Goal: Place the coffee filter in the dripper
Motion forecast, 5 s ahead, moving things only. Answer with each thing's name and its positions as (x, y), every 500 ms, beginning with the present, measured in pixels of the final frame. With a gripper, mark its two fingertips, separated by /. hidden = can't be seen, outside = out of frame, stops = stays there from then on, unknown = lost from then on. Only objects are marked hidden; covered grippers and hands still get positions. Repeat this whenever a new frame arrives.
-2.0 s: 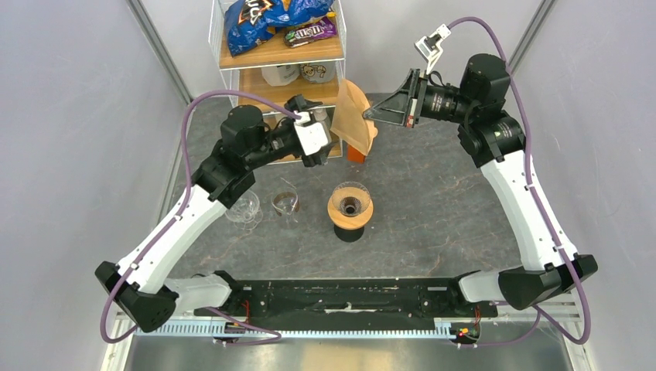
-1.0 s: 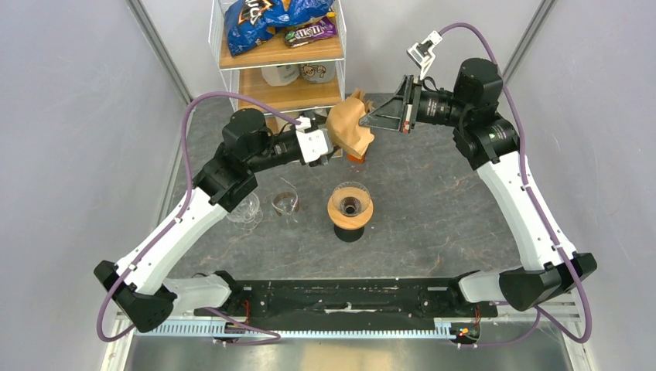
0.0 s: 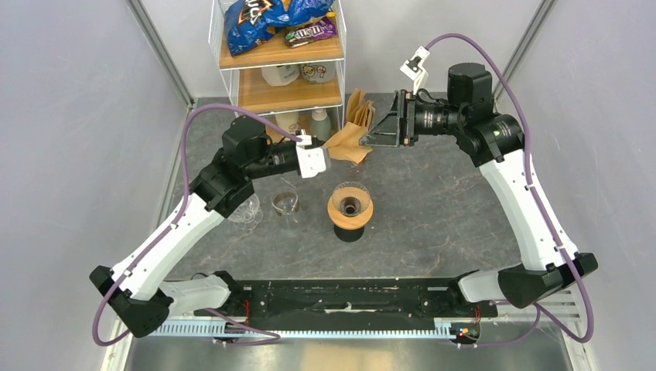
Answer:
first brown paper coffee filter: (350, 145) (351, 160) (351, 165) (352, 170) (360, 188) (362, 195) (353, 192) stops
robot's left gripper: (342, 144)/(342, 144) (345, 161)/(345, 161) (346, 170)/(346, 170) (346, 158)/(347, 188) (269, 161)/(287, 190) (266, 173)/(287, 199) (279, 174)/(296, 200) (299, 174)/(314, 187) (312, 179)/(327, 185) (315, 180)/(329, 184) (319, 185)/(334, 189)
robot's right gripper: (360, 141)/(368, 140) (360, 154)/(364, 147) (362, 166)/(366, 154) (363, 163)/(363, 163) (380, 187)/(380, 187) (368, 181)/(368, 181) (362, 186)/(362, 186) (358, 189)/(371, 180) (369, 199)/(383, 191) (364, 195)/(380, 189) (368, 204)/(383, 198)

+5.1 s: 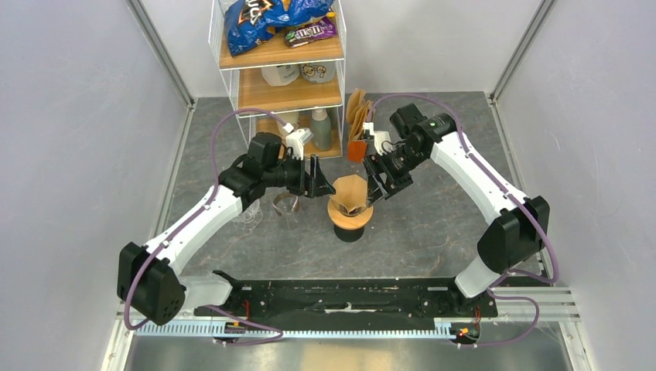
first brown paper coffee filter: (350, 193) (350, 194) (350, 193) (351, 193) (351, 193) (351, 193) (352, 191) (365, 177) (384, 157) (393, 142) (396, 138)
wooden-collared dripper with black base: (351, 211) (351, 211) (351, 211) (351, 211) (351, 211) (351, 211) (352, 210) (364, 196) (381, 176) (389, 161) (393, 157)
robot's left gripper: (320, 187)/(335, 191) (320, 190)/(336, 194) (298, 179)/(315, 190) (276, 183)/(297, 185) (219, 139)/(238, 127) (217, 135)/(227, 119) (218, 133)/(229, 118) (218, 132)/(228, 117) (219, 134)/(229, 119) (219, 134)/(229, 119) (219, 148)/(236, 138)
robot's right gripper: (368, 204)/(383, 198) (368, 206)/(383, 199) (378, 199)/(392, 185) (373, 260)/(367, 230) (332, 261)/(318, 245) (351, 257)/(337, 244) (351, 245)/(339, 235) (365, 235)/(355, 225) (383, 216)/(373, 204) (391, 201)/(384, 189) (367, 198)/(359, 181)

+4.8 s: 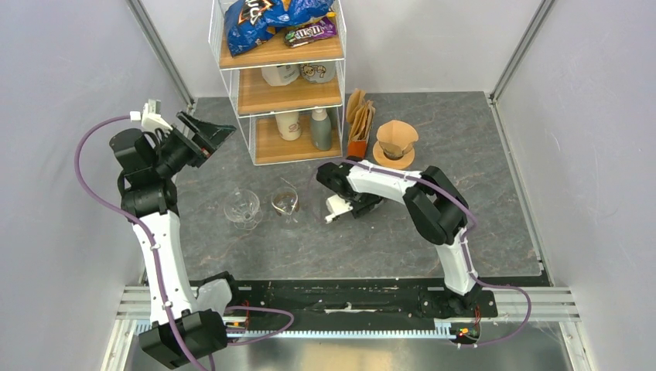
small glass beaker: (286, 206) (286, 206) (286, 206) (286, 206) (303, 207) (331, 210) (338, 211) stops
clear cone dripper: (243, 209) (243, 209) (243, 209) (243, 209) (243, 209) (243, 209) (243, 209) (243, 209) (243, 209) (251, 196) (309, 181)
robot's left gripper: (220, 141)/(233, 127) (225, 169)/(245, 168) (252, 201)/(255, 221) (271, 209)/(270, 220) (285, 201)/(285, 212) (322, 210)/(320, 222) (266, 171)/(275, 190) (210, 194)/(226, 199) (224, 205)/(233, 206) (236, 194)/(236, 194) (292, 173)/(292, 173)
robot's right gripper: (387, 199)/(379, 185) (351, 210)/(349, 188) (363, 196)/(371, 179) (372, 188)/(383, 172) (375, 186)/(386, 170) (383, 185)/(395, 169) (381, 182)/(393, 167) (378, 182)/(390, 167) (378, 182)/(390, 168) (380, 182)/(393, 168) (394, 178)/(410, 163)

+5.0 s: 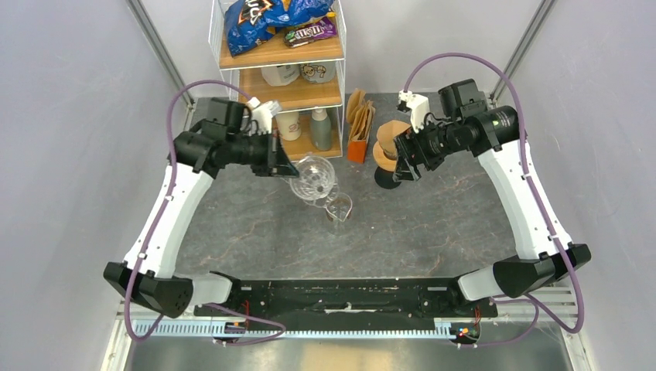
clear cone dripper: (314, 180) (340, 183) (339, 194) stops
robot's left gripper: (298, 173)/(298, 173) (325, 178)/(325, 178) (324, 189)/(324, 189) (324, 189)/(324, 189) (317, 191)/(331, 189) (275, 144)/(297, 138) (261, 154)/(284, 147) stops
robot's right gripper: (395, 177)/(412, 163) (399, 175)/(418, 161) (399, 177)/(417, 162) (398, 178)/(416, 163) (398, 178)/(416, 163) (389, 124)/(410, 116) (372, 107)/(385, 107) (365, 112)/(372, 112) (364, 113)/(369, 113) stops

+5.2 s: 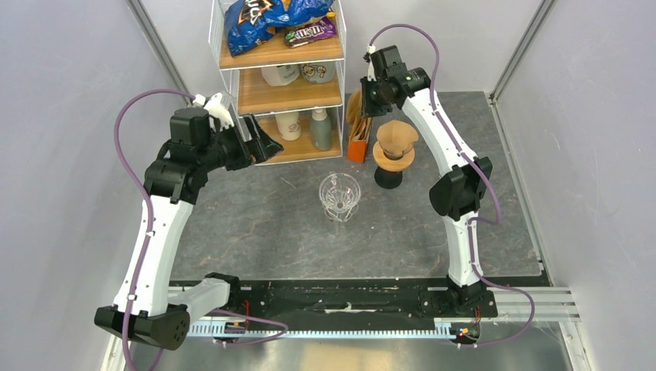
second brown paper coffee filter: (363, 120) (361, 116) (377, 112) (377, 119) (369, 122) (364, 123) (360, 123) (354, 120) (357, 116) (352, 124) (349, 135)
robot's left gripper: (257, 154)/(281, 146) (257, 154)/(281, 146) (262, 149)/(285, 144) (313, 115)/(336, 127) (344, 118)/(366, 125) (341, 118)/(355, 122) (341, 117)/(357, 120) (349, 119)/(349, 119) (349, 113)/(349, 113) (286, 112)/(307, 119) (314, 125)/(322, 158)
robot's right gripper: (362, 115)/(365, 115) (364, 114)/(364, 114) (380, 96)/(380, 96) (388, 110)/(388, 110) (372, 113)/(372, 113) (368, 114)/(368, 114) (365, 113)/(365, 113) (357, 116)/(378, 106) (367, 111)/(373, 108) (375, 107)/(375, 107) (348, 132)/(348, 132)

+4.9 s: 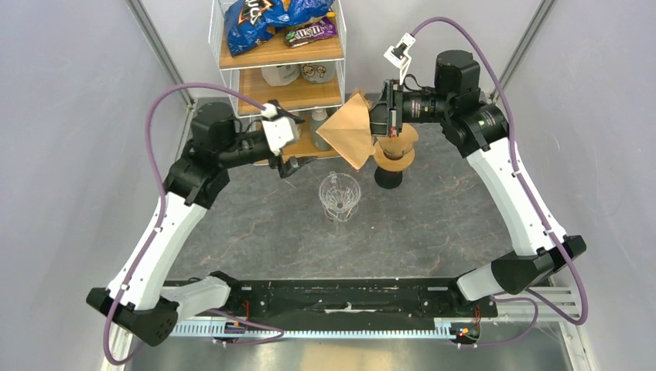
second brown paper coffee filter: (348, 131) (351, 153) (348, 151) (347, 150) (346, 152) (346, 156) (346, 160) (346, 163) (348, 167) (349, 170) (350, 173)
robot's left gripper: (306, 122)/(317, 155) (327, 126)/(333, 158) (328, 131)/(332, 166) (331, 143)/(333, 158) (329, 150)/(329, 150) (330, 156)/(330, 156) (333, 162)/(333, 162) (335, 164)/(335, 164) (337, 169)/(337, 169) (337, 178)/(337, 178) (339, 181)/(339, 181)
robot's right gripper: (349, 129)/(349, 129) (343, 150)/(343, 150) (344, 150)/(344, 150) (344, 150)/(344, 150) (346, 151)/(351, 149) (353, 157)/(359, 154) (357, 156)/(362, 152) (359, 161)/(363, 157) stops

